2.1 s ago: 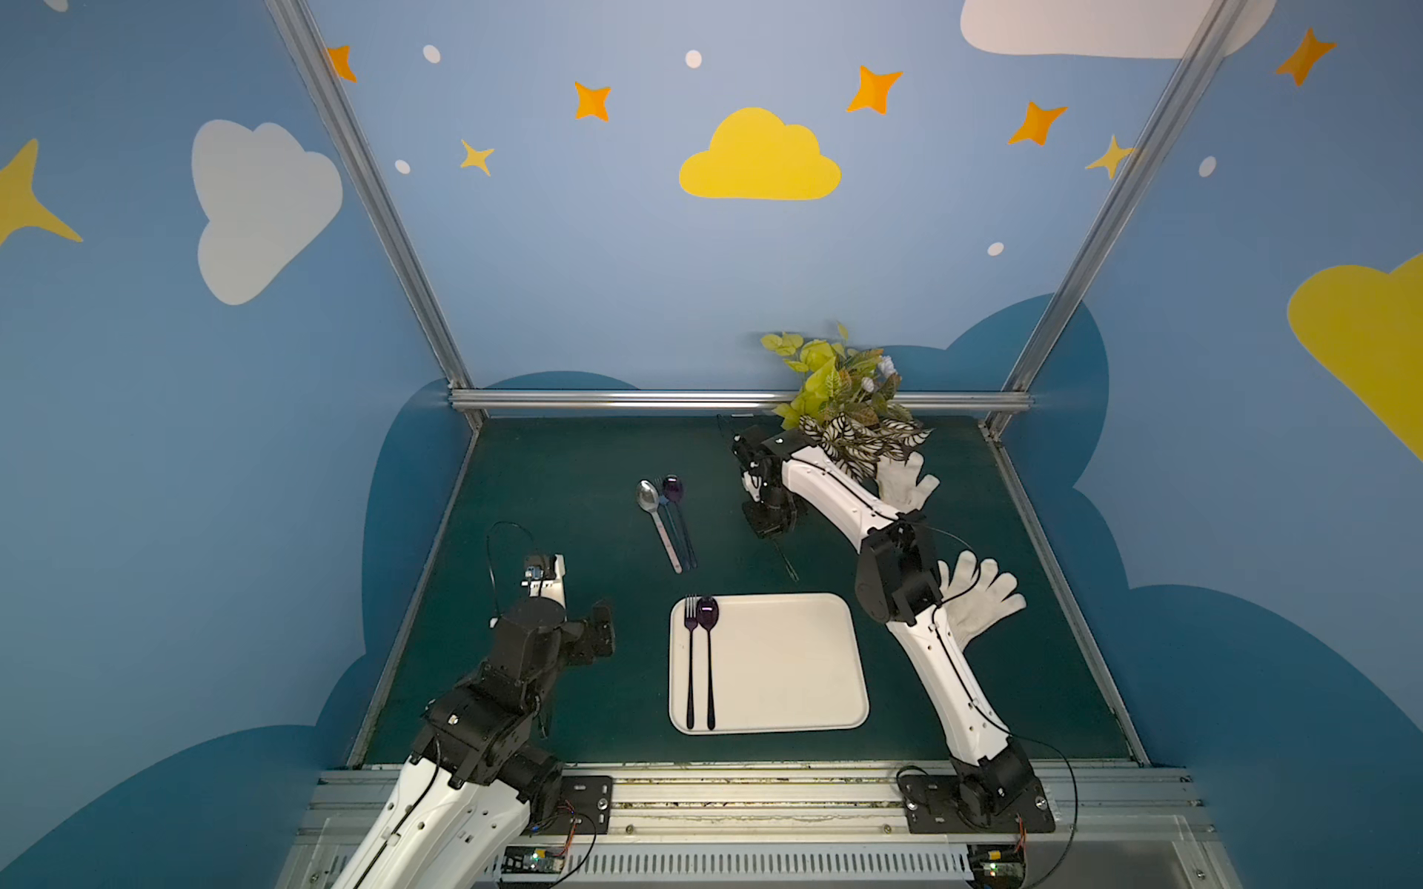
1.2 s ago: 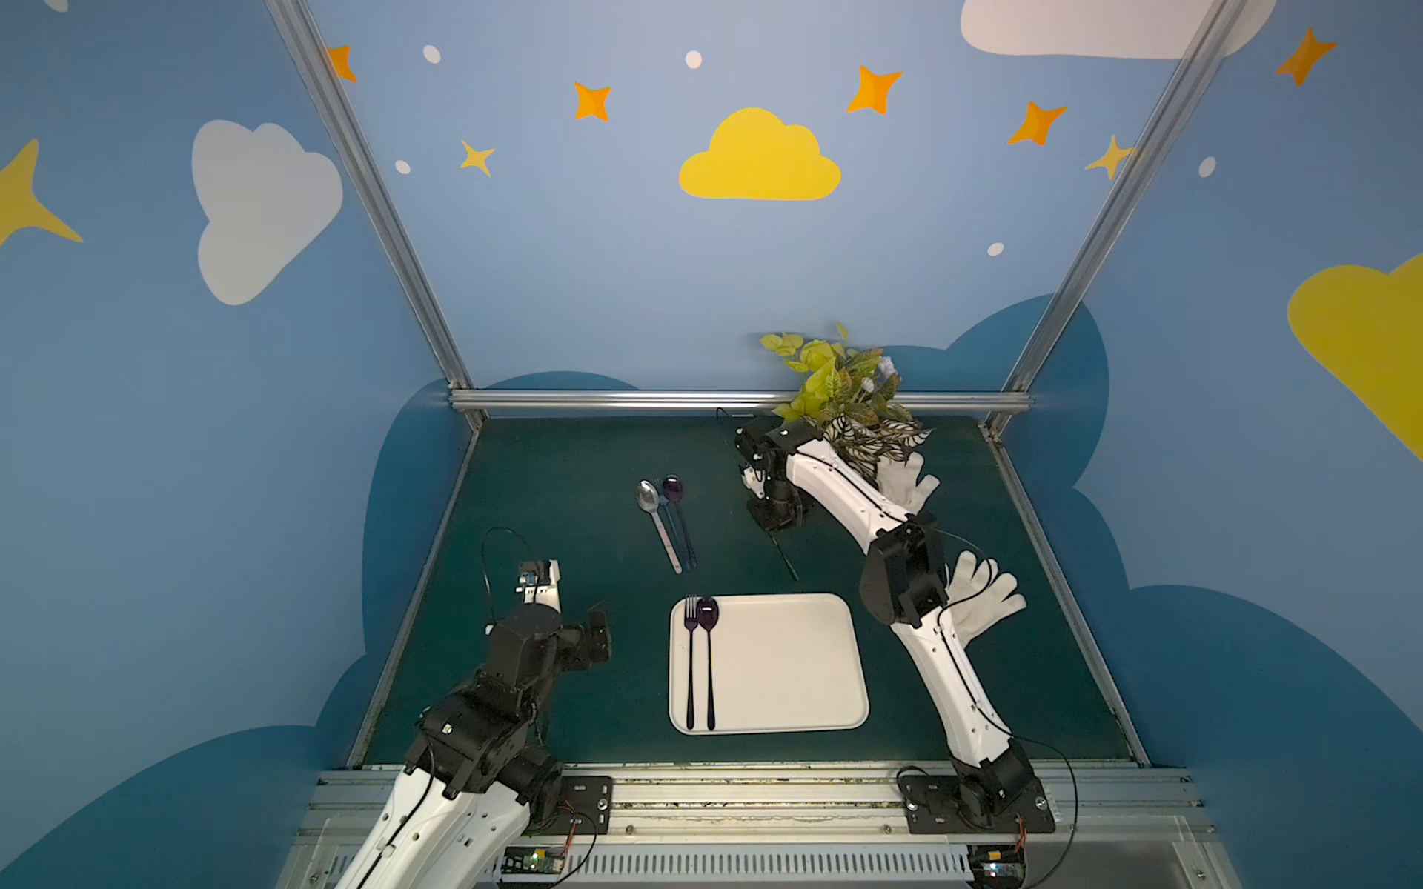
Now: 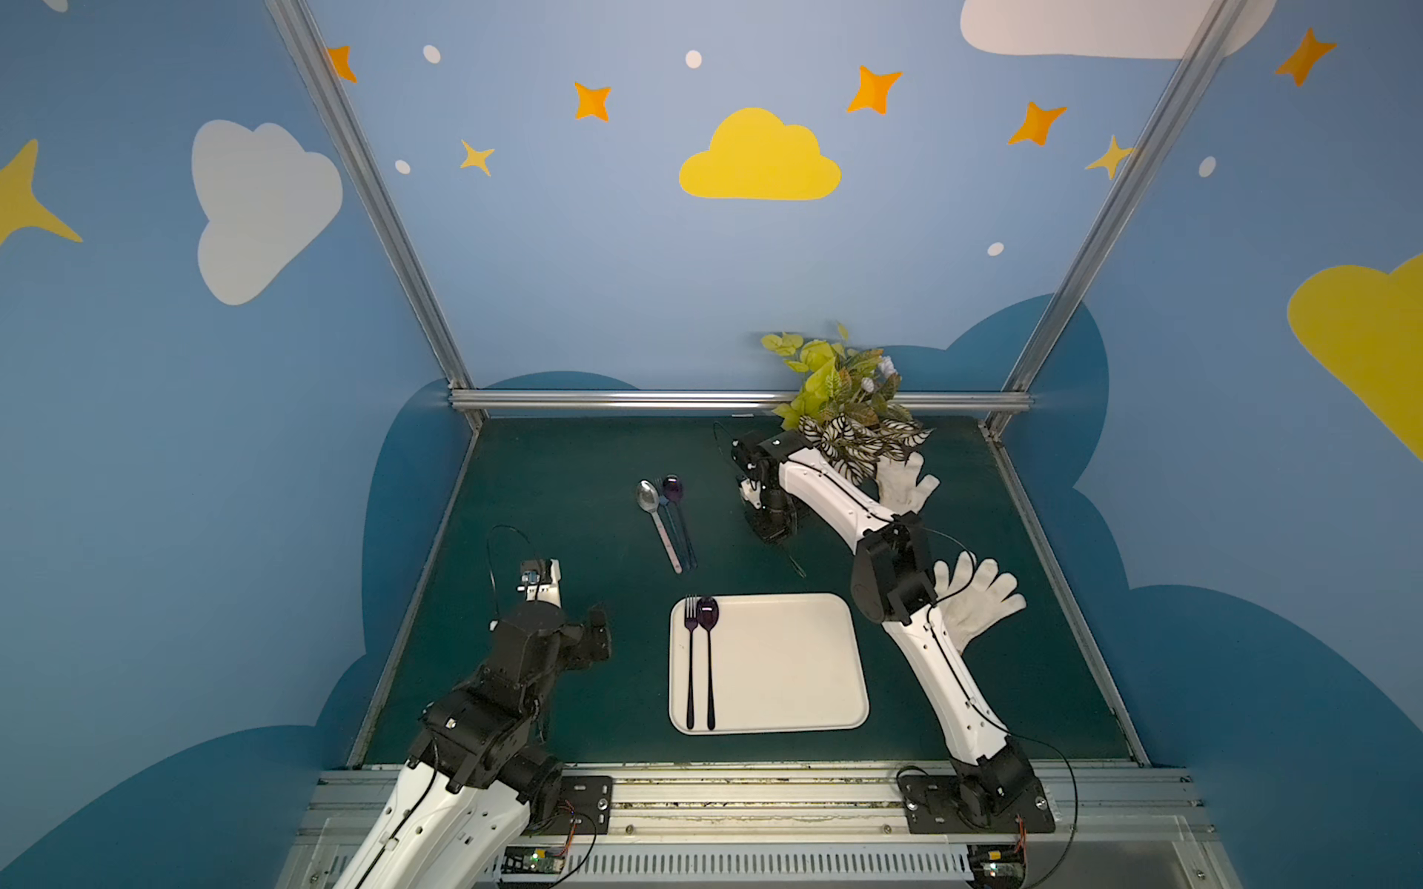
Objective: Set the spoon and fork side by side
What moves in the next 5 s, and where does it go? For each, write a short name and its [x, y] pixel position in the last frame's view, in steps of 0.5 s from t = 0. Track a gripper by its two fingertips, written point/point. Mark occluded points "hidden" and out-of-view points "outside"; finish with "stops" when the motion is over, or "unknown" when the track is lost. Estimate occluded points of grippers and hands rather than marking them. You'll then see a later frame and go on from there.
iridescent fork with green handle: [776, 536] [785, 525] [785, 525] [785, 525] [785, 525] [776, 523] [750, 586] [738, 634] [740, 653] stops
right gripper: [769, 538]/[785, 531] [774, 527]/[787, 520] [775, 528]/[790, 522] [780, 529]/[792, 523] [780, 531]/[792, 524] [773, 533]/[785, 526] [753, 605]/[764, 602] [737, 653]/[748, 651] [736, 669]/[747, 667] stops

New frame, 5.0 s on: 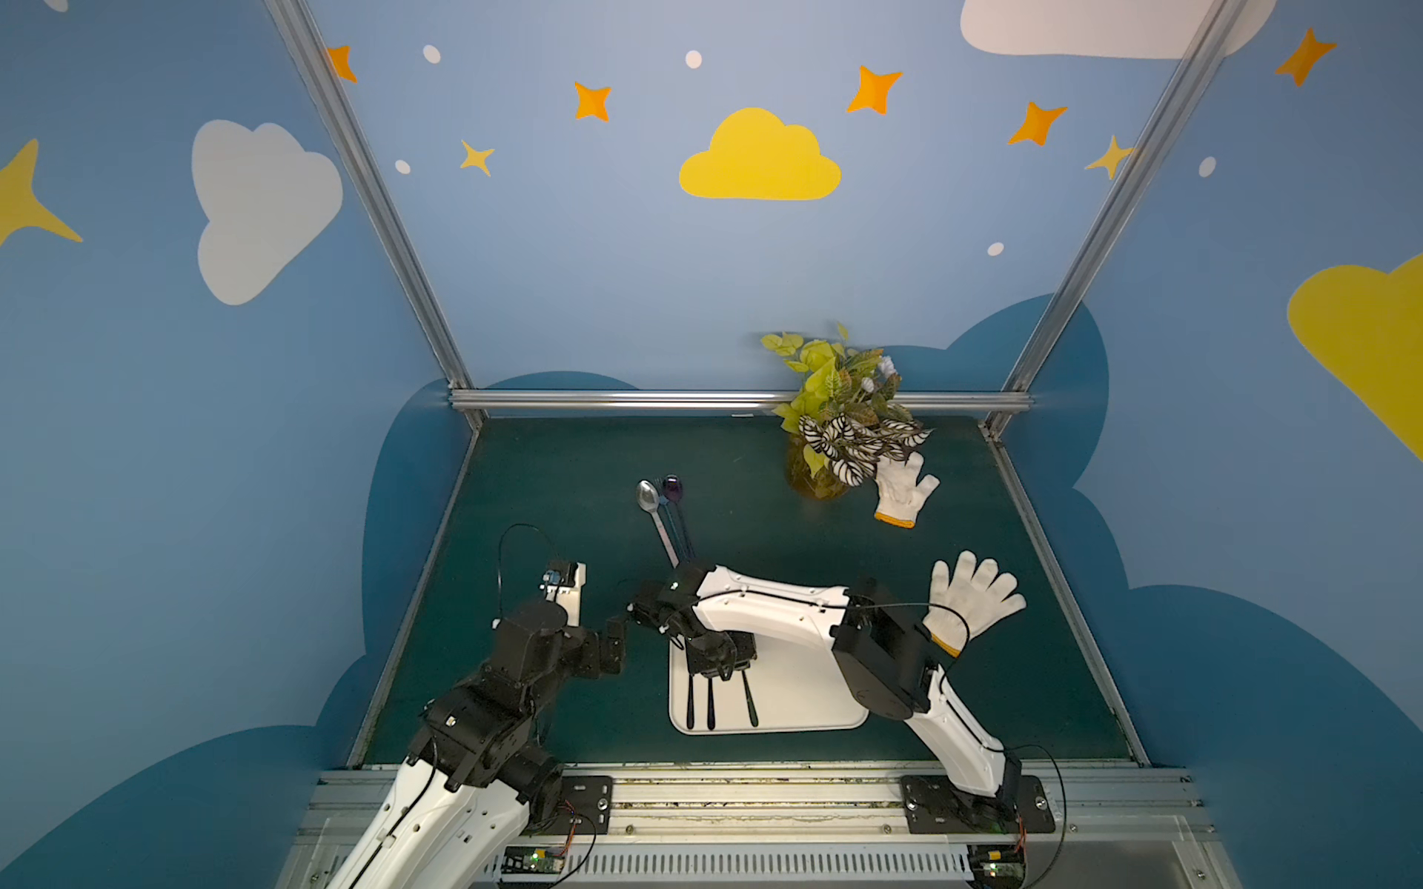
left gripper: [600, 651]/[618, 651] [602, 651]/[620, 651] [602, 651]/[620, 651] [602, 651]/[620, 651] [602, 651]/[620, 651] [602, 651]/[620, 651] [602, 651]/[620, 651] [602, 651]/[620, 651] [606, 645]/[624, 645] [631, 599]/[653, 597] [654, 549]/[676, 545]
right gripper: [729, 671]/[749, 667] [738, 640]/[765, 636] [724, 654]/[750, 650] [728, 655]/[752, 651] [733, 652]/[753, 649] [732, 653]/[752, 651] [726, 673]/[746, 671] [728, 678]/[748, 676] [737, 664]/[759, 662] [787, 587]/[813, 585] [800, 577]/[826, 572]

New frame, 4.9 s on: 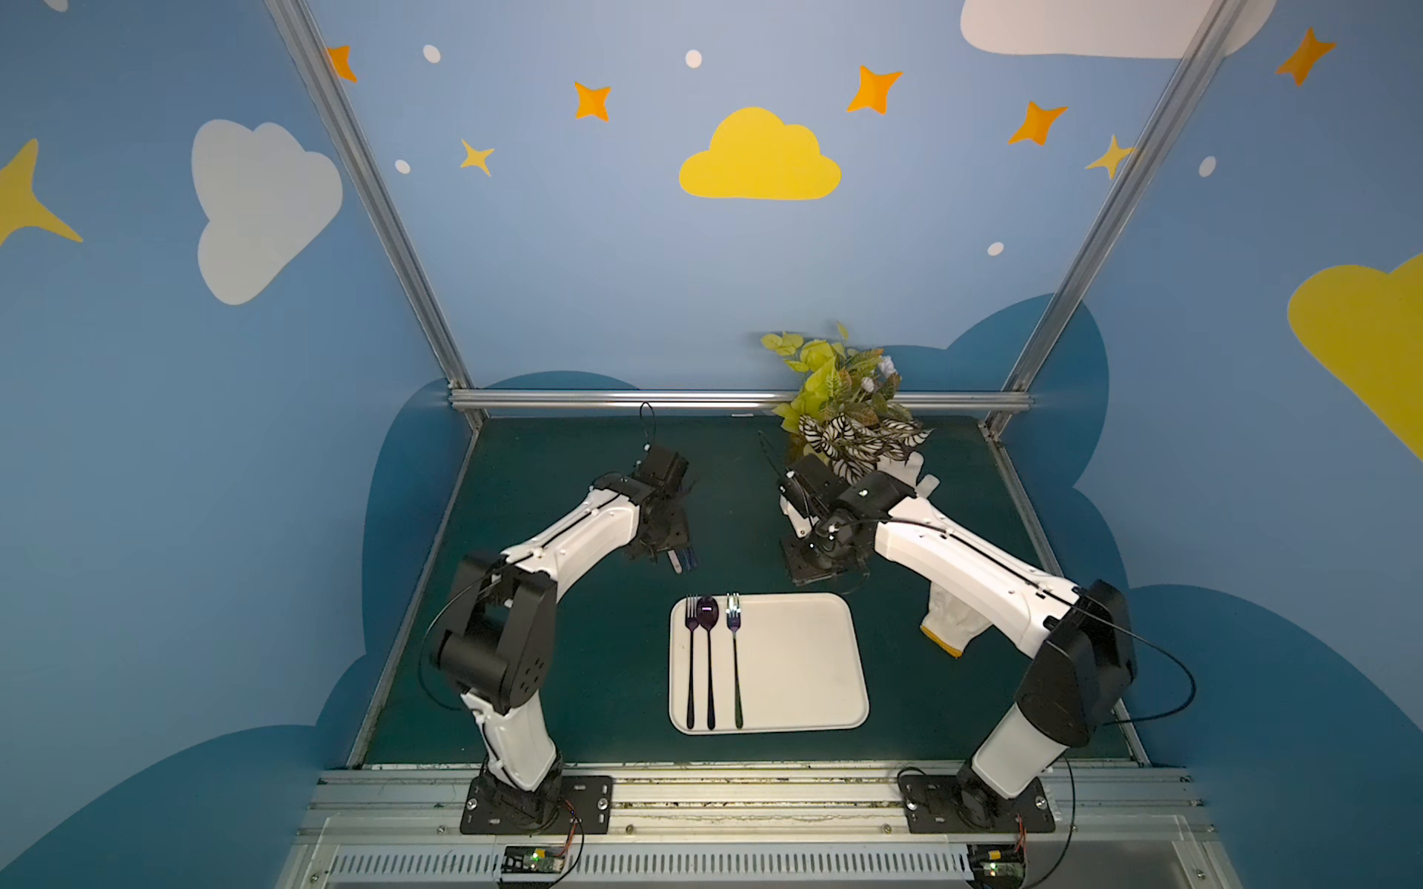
silver spoon with pink handle: [660, 525] [660, 525] [660, 525] [651, 528] [705, 575] [752, 642] [770, 657] stops
left gripper: [654, 551]/[676, 547] [656, 537]/[674, 533] [660, 534]/[670, 531] [647, 535]/[656, 533] [701, 590]/[710, 589] [748, 658]/[757, 658] [765, 671]/[774, 671] [765, 665]/[774, 665] [760, 667]/[772, 667] [756, 669]/[775, 669] [754, 623]/[776, 623]
right gripper: [798, 578]/[825, 573] [810, 570]/[837, 566] [808, 571]/[834, 566] [807, 569]/[834, 565] [840, 563]/[867, 561] [860, 568]/[887, 570] [863, 579]/[889, 581] stops

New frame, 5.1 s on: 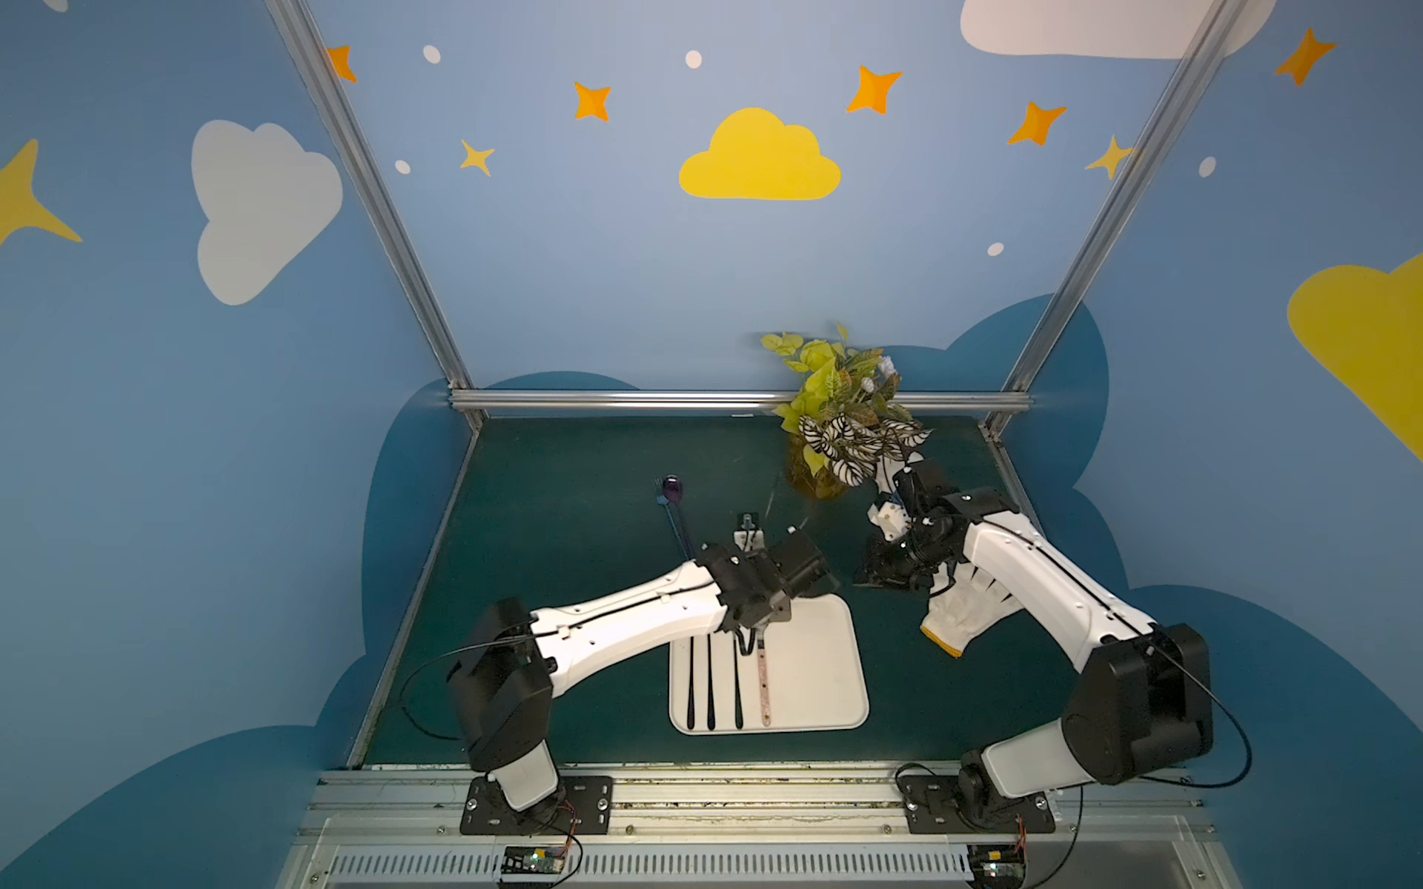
blue fork: [672, 529] [672, 529] [672, 529] [672, 529] [664, 524] [645, 513] [783, 620] [812, 656] [803, 660] stops
left gripper: [754, 616]/[776, 616] [669, 529]/[689, 525] [663, 520]/[680, 516] [663, 522]/[675, 519] [657, 519]/[666, 517] [638, 509]/[647, 507] [778, 618]/[787, 618] [807, 653]/[816, 653] [798, 658]/[807, 658] stops
right gripper: [869, 585]/[896, 587] [867, 589]/[894, 591] [863, 589]/[889, 589] [859, 587]/[886, 587] [857, 583]/[884, 583] [860, 576]/[887, 578] [892, 571]/[918, 578] [896, 580]/[921, 589] stops

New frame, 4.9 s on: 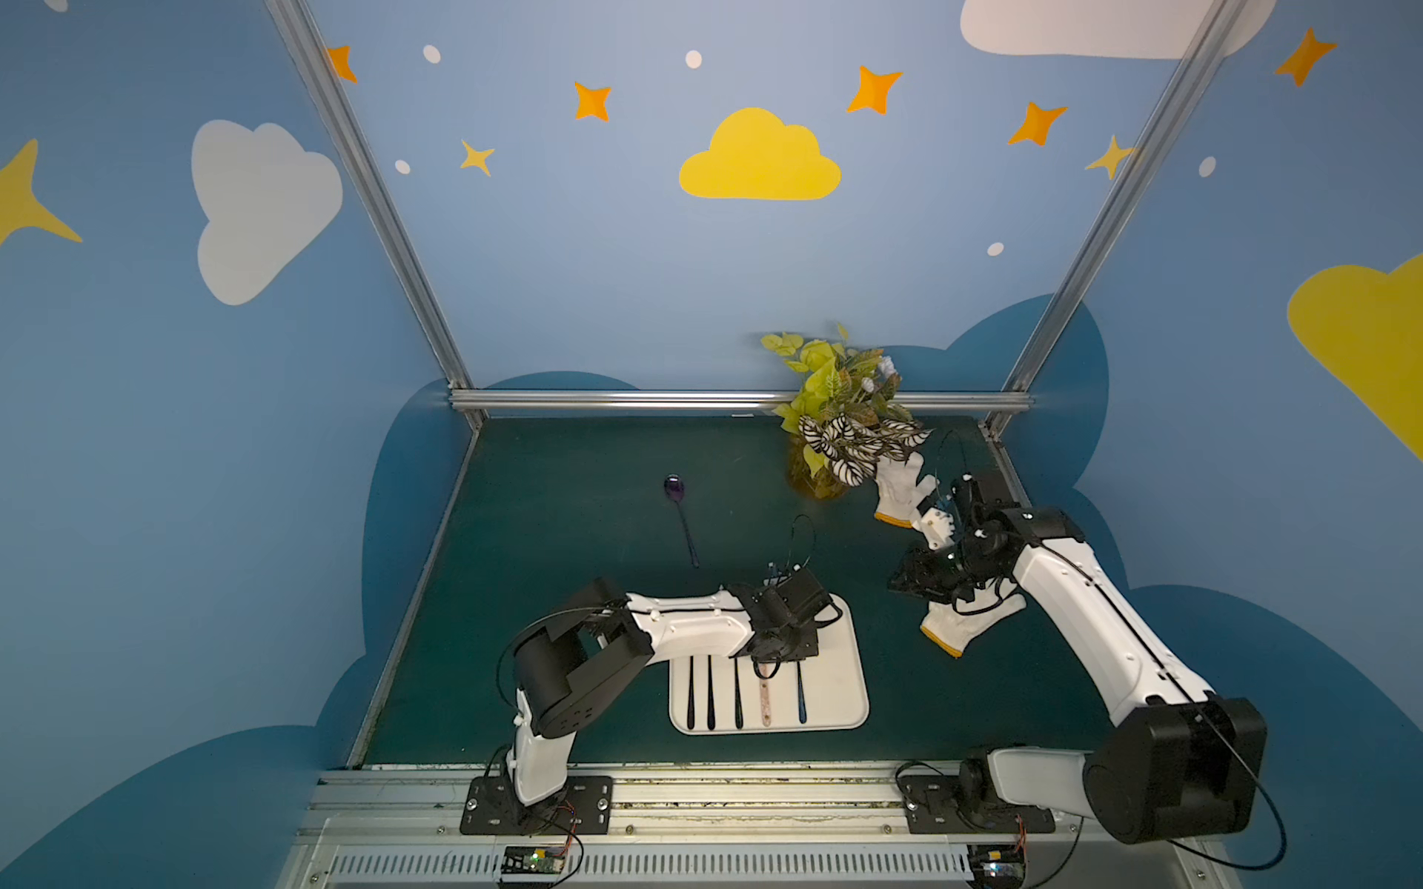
purple spoon with dark blue handle: [680, 516] [680, 516] [680, 516] [680, 516] [680, 516] [680, 516] [678, 512] [714, 487] [821, 631] [831, 656] [818, 660]
left gripper: [794, 653]/[803, 653] [790, 653]/[808, 653] [772, 597]/[794, 596] [692, 539]/[712, 537] [677, 525]/[695, 523] [680, 523]/[690, 520] [677, 518]/[685, 516] [711, 498]/[720, 496] [816, 642]/[825, 642] [826, 665]/[835, 665] [814, 671]/[823, 671]

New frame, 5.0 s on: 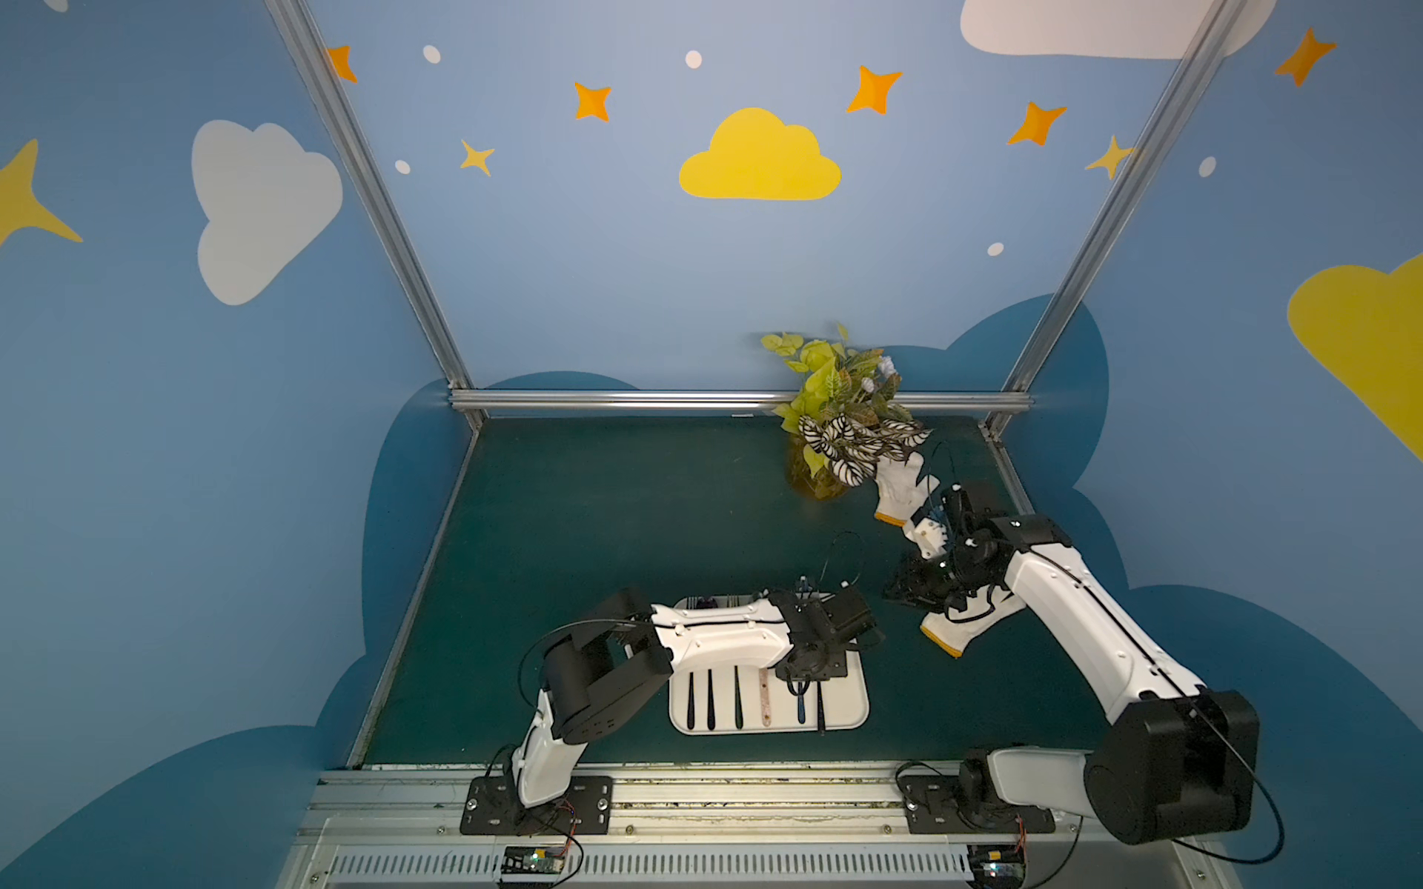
left gripper: [814, 671]/[823, 671] [814, 665]/[823, 665] [812, 662]/[825, 662] [809, 662]/[827, 662] [753, 629]/[774, 627] [659, 617]/[682, 615] [621, 637]/[643, 632] stops
right gripper: [892, 593]/[916, 605] [892, 598]/[916, 609] [892, 598]/[916, 609] [892, 600]/[916, 611] [858, 627]/[881, 632] [818, 667]/[840, 664] [804, 688]/[824, 683] [804, 689]/[824, 685] [806, 688]/[826, 684] [791, 684]/[811, 680] [776, 687]/[796, 682]

